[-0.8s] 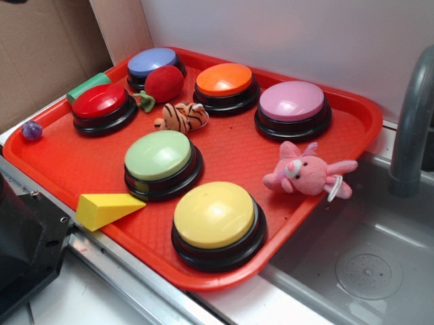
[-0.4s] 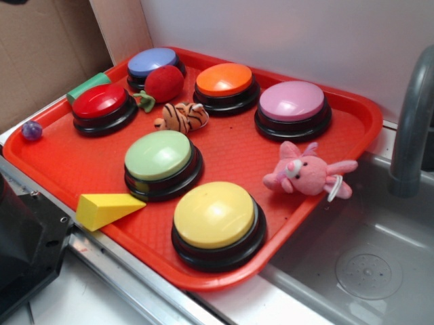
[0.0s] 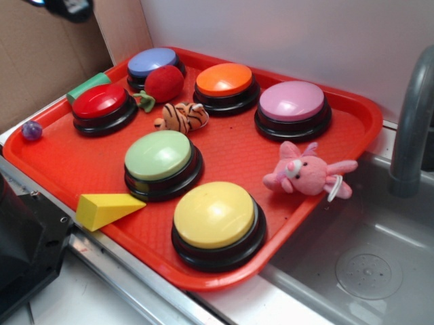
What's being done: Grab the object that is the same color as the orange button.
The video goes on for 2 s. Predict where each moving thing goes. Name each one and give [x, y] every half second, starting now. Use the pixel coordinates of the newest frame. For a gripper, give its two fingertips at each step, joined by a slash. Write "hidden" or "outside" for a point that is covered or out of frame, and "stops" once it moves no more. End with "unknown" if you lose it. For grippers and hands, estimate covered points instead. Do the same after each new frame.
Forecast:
orange striped plush tiger: [182, 118] [182, 118] [182, 118] [179, 118] [164, 104]
robot's right gripper: [48, 9]/[80, 20] [116, 51]/[153, 66] [156, 94]/[192, 110] [169, 118]/[201, 135] [164, 105]/[188, 116]

